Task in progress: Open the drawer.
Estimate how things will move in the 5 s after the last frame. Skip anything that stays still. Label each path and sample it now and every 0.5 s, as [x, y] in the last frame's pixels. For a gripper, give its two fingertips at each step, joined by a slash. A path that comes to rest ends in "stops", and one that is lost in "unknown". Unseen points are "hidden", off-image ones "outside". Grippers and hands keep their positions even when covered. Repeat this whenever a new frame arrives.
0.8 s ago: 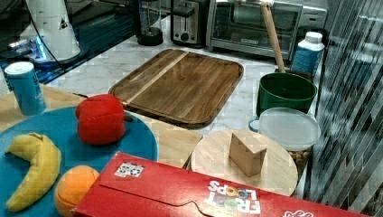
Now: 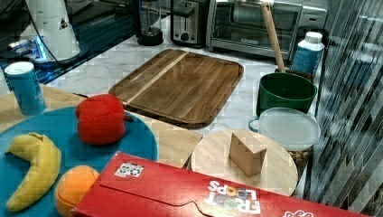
black robot gripper: outside outside outside [116, 41]/[150, 32] [124, 49]/[156, 40] [125, 75]/[154, 61] [121, 94]/[149, 79] [111, 101]/[142, 91] [101, 108]/[134, 103] [103, 110]/[138, 105] [106, 112]/[142, 108]

